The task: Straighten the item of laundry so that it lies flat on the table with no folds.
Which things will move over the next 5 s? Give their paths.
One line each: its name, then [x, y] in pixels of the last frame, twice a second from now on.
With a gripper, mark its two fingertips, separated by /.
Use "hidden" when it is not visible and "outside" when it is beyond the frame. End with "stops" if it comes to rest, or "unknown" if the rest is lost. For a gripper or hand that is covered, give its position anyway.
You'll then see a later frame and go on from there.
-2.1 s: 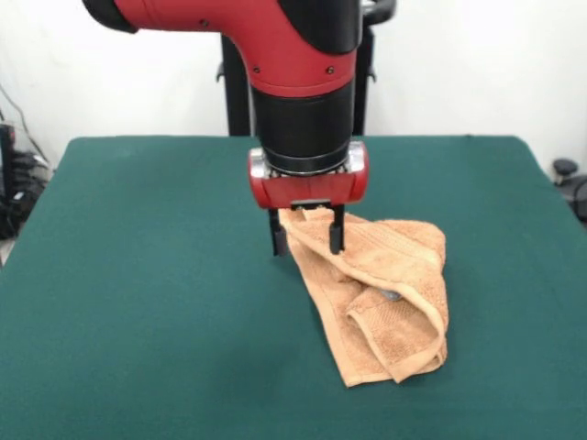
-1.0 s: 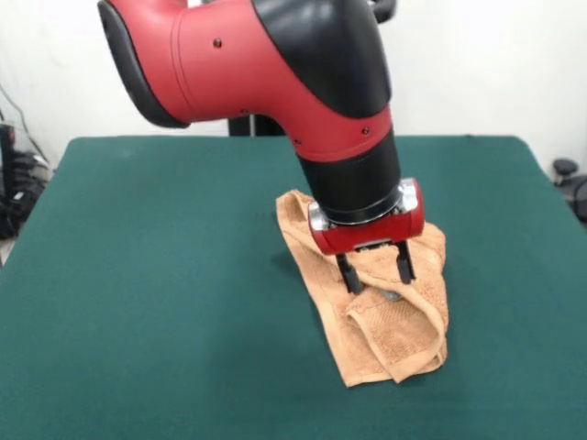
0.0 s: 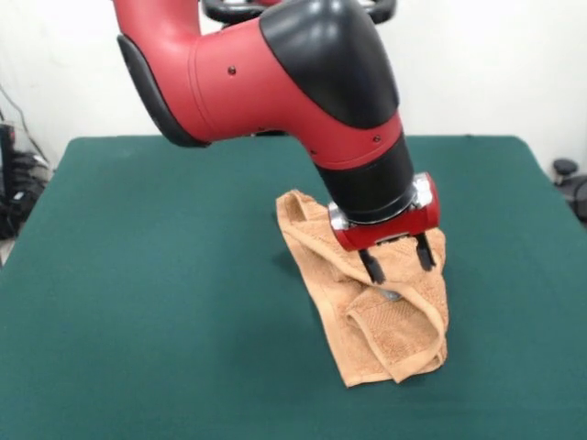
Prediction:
gripper: [427, 269]/[389, 278] [410, 260]/[374, 269] [366, 252]/[329, 260] [355, 250]/[318, 258] [346, 251]/[309, 258] [336, 252]/[300, 260] [342, 255]/[308, 262] [361, 250]/[328, 258] [376, 242]/[344, 251] [370, 242]/[338, 250] [373, 232]/[342, 241]

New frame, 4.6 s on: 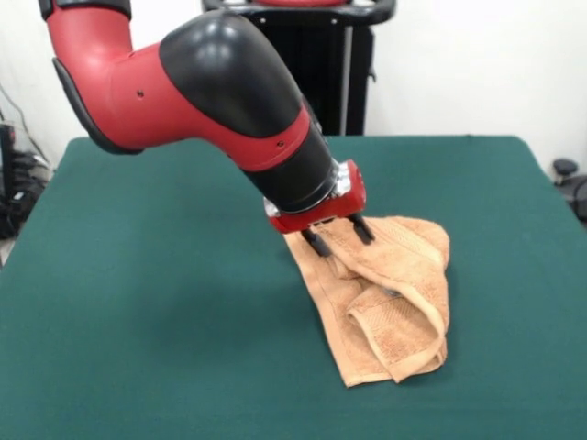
orange towel: [375, 286] [375, 283] [376, 283] [376, 283] [378, 280] [380, 280] [381, 280] [383, 277] [385, 275] [385, 270] [390, 267]
gripper: [368, 241]/[336, 250] [375, 230]/[344, 239] [385, 227]/[354, 236] [392, 225]/[361, 235] [417, 207]/[386, 218] [437, 205]/[406, 217] [449, 204]/[418, 217] [469, 203]/[437, 216] [487, 204]/[455, 217] [499, 201]/[467, 215] [525, 198]/[491, 213]

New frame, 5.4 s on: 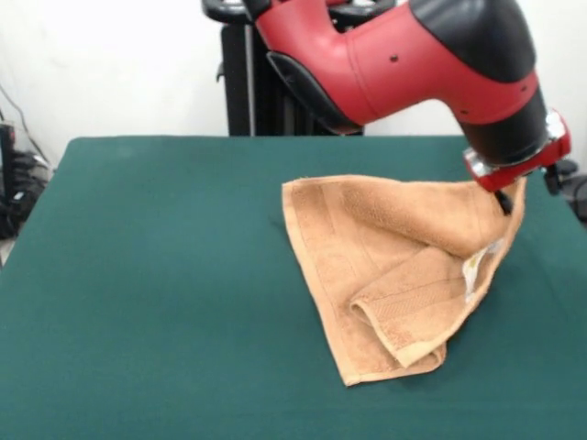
orange towel: [395, 263] [411, 263] [423, 265] [435, 265] [437, 267] [434, 273] stops
gripper: [561, 191]/[526, 207] [583, 184]/[547, 201] outside/[553, 199] outside/[570, 198] outside/[574, 194] [559, 134]/[524, 151] [541, 106]/[508, 122] [532, 90]/[500, 106] [525, 91]/[490, 103] [521, 100]/[481, 108] [496, 120]/[450, 124]

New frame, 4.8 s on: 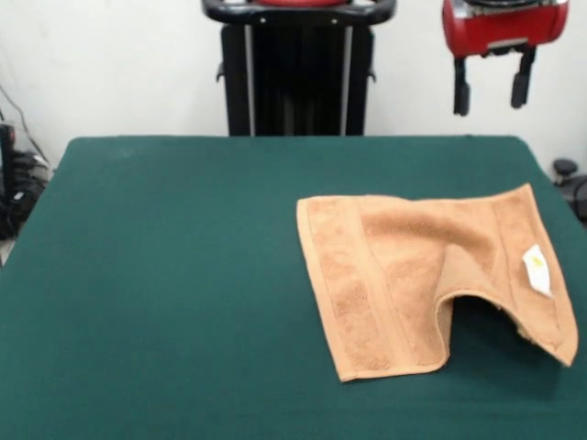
gripper: [518, 105]/[476, 111] [480, 128]/[432, 132] [437, 136]/[391, 137] [408, 140]/[363, 139] [398, 158]/[352, 156] [388, 204]/[339, 201] [385, 261]/[336, 258] [444, 294]/[395, 292] [470, 331]/[419, 329] [463, 331]/[411, 328] [453, 326]/[400, 322]

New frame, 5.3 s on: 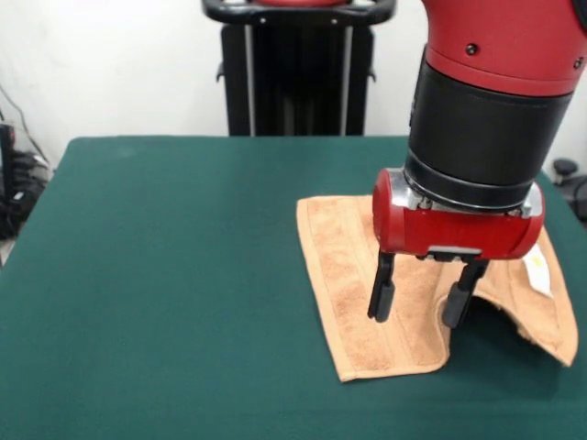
gripper: [446, 325]/[393, 321] [422, 322]/[369, 317] [341, 299]/[293, 292] [300, 283]/[252, 275] [316, 316]/[267, 310] [337, 347]/[288, 343] [358, 351]/[308, 348] [380, 353]/[329, 351] [383, 350]/[334, 349] [380, 348]/[331, 347] [373, 350]/[325, 348]

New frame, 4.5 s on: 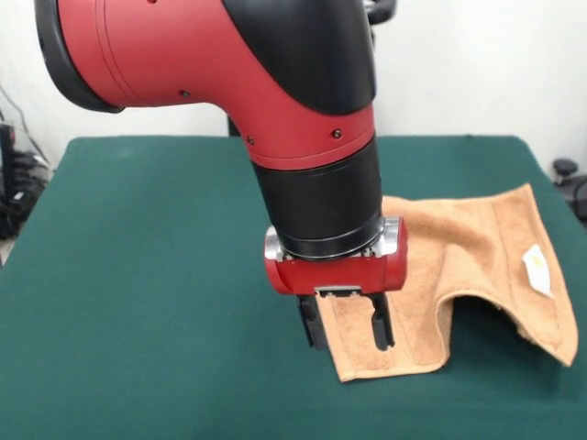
gripper: [380, 348]/[332, 347] [373, 349]/[326, 348] [369, 357]/[326, 356] [369, 354]/[329, 352] [370, 345]/[332, 344] [370, 351]/[331, 350] [366, 360]/[326, 359] [364, 366]/[324, 365] [362, 370]/[322, 368] stops

